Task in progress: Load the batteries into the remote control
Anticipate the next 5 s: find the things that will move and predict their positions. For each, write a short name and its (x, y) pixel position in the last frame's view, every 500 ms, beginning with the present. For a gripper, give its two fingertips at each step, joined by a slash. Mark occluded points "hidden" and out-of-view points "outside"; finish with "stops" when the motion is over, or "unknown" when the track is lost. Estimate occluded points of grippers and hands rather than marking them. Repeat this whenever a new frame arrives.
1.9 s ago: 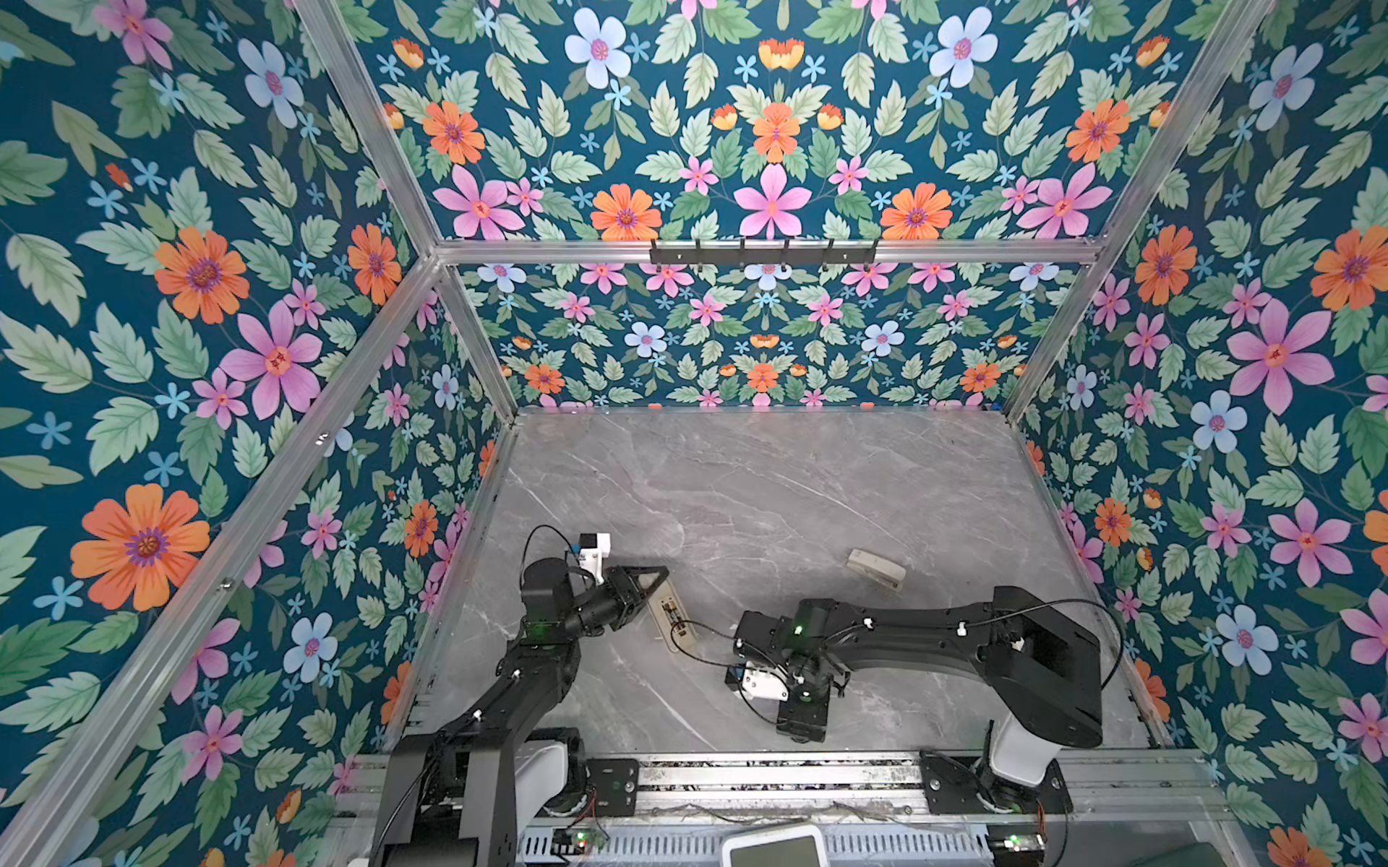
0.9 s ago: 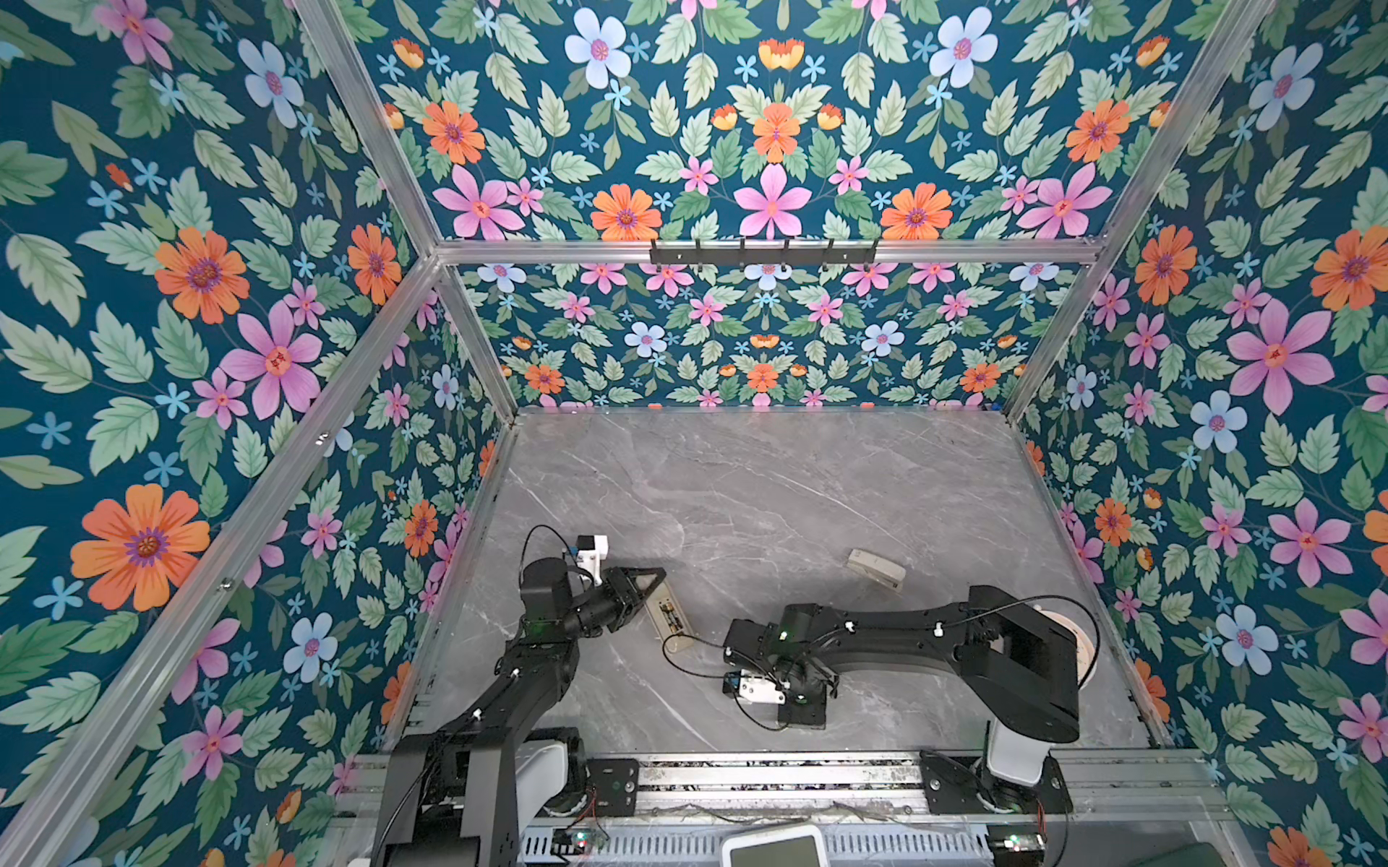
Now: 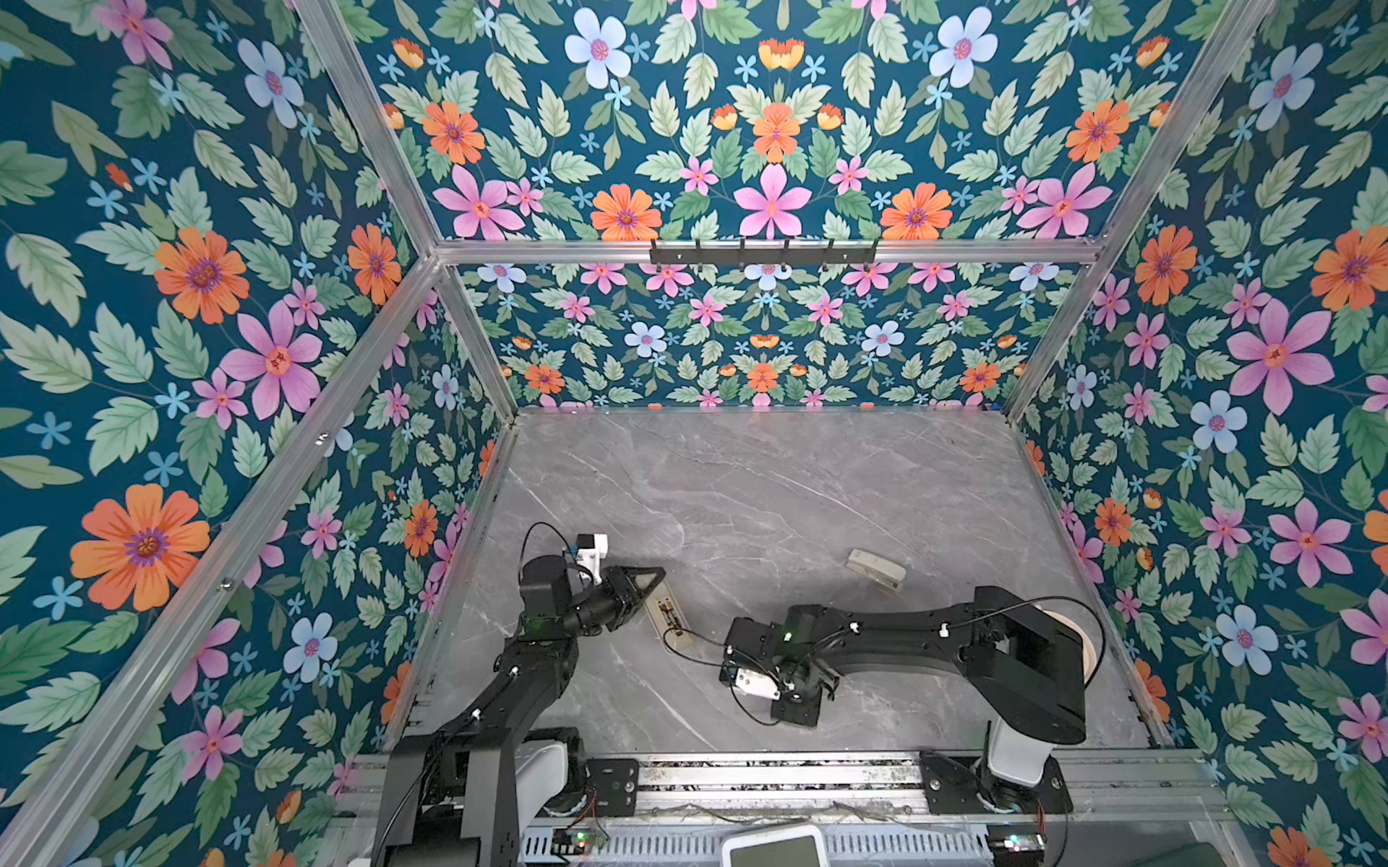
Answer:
small beige battery cover: hidden hidden (818, 650) (819, 652) hidden hidden hidden hidden (783, 631) stops
robot's right gripper: (796, 717)/(799, 699) (799, 647)/(808, 637) (806, 652)/(815, 642) (815, 660)/(824, 650) (821, 668)/(830, 657) (811, 656)/(820, 646) (779, 634)/(830, 614) (767, 633)/(820, 627) (771, 650)/(817, 656) (766, 632)/(808, 642) (760, 632)/(788, 632)

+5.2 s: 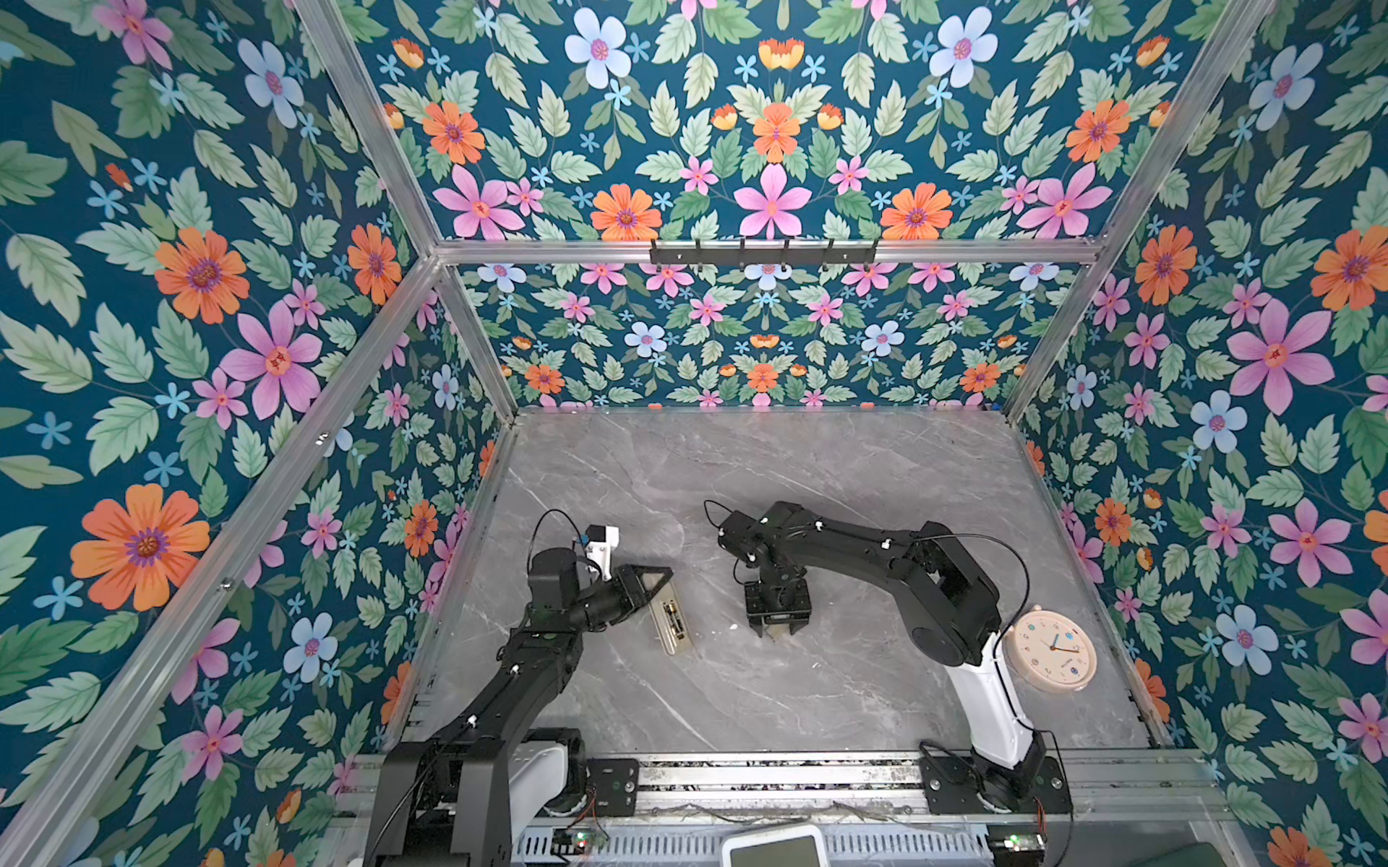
white remote control: (668, 613) (668, 613) (668, 613) (668, 613) (668, 613) (668, 613) (668, 613) (668, 613) (669, 609) (671, 593) (673, 579)
robot's left gripper: (667, 577)/(671, 573) (667, 577)/(672, 573) (667, 578)/(672, 574) (667, 577)/(672, 572) (667, 576)/(672, 571) (667, 575)/(672, 571) (667, 576)/(672, 572) (667, 576)/(672, 572) (667, 576)/(672, 571) (669, 558)/(673, 553) (675, 545)/(679, 541)
robot's right gripper: (762, 632)/(791, 630) (761, 621)/(796, 624) (742, 615)/(774, 614) (739, 611)/(770, 606) (742, 618)/(775, 616) (744, 628)/(774, 626) (754, 635)/(775, 633) (759, 638)/(775, 635) (762, 634)/(774, 632) (735, 607)/(747, 603) (687, 603)/(699, 598)

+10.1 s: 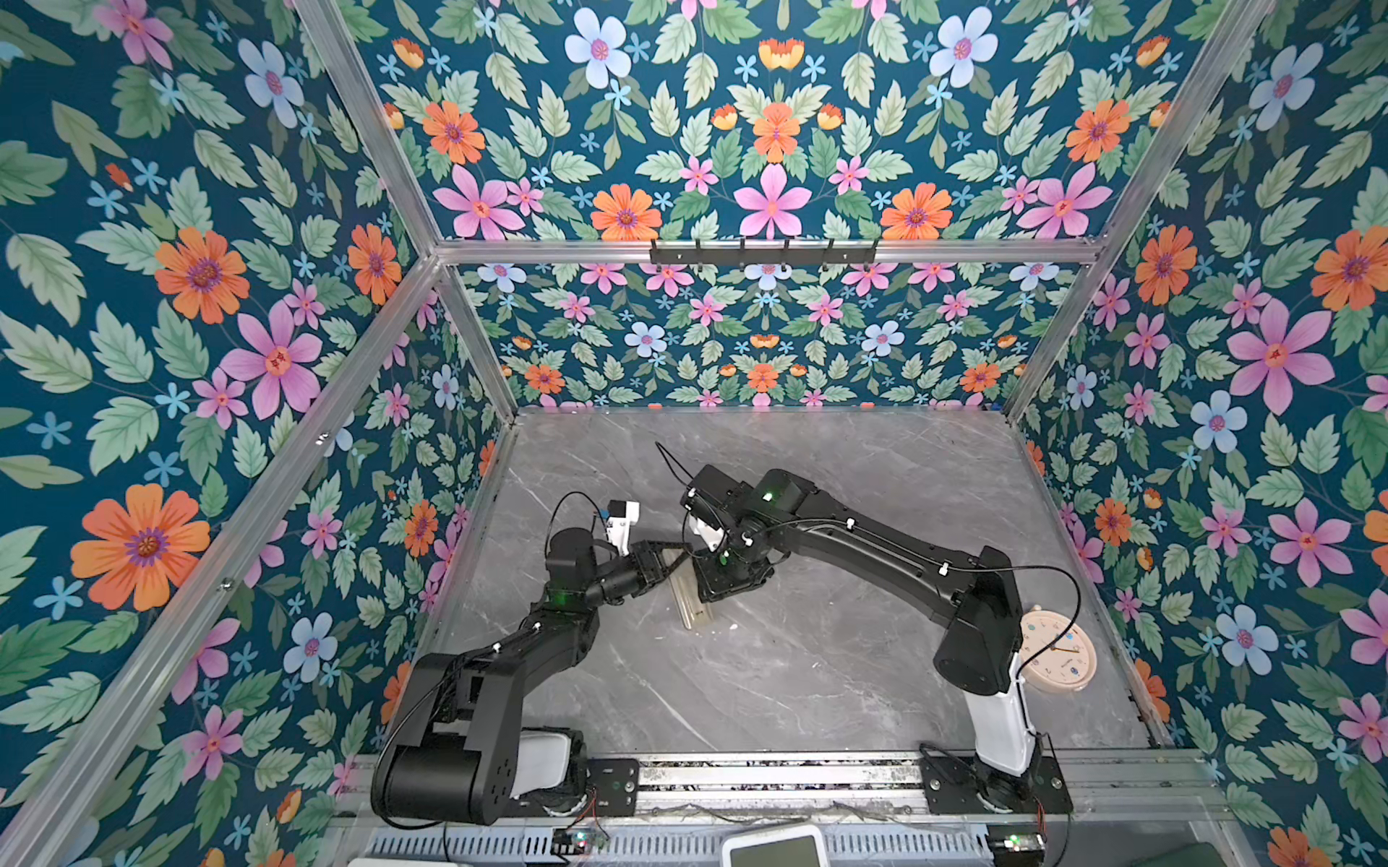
robot's left gripper: (687, 552)/(691, 548) (686, 552)/(690, 548) (679, 543)/(685, 539) (658, 559)/(669, 558) (677, 566)/(688, 567) (686, 584)/(699, 586) (689, 578)/(733, 578) (645, 560)/(701, 550) (546, 560)/(601, 537) (527, 543)/(582, 526) (531, 536)/(586, 522)
robot's right gripper: (702, 597)/(726, 589) (697, 602)/(719, 595) (700, 589)/(730, 581) (762, 554)/(805, 550) (828, 538)/(864, 537) (829, 539)/(864, 533) (838, 539)/(879, 533) (889, 556)/(945, 560) (974, 558)/(1030, 589) (955, 548)/(1011, 564) (944, 537)/(999, 549)

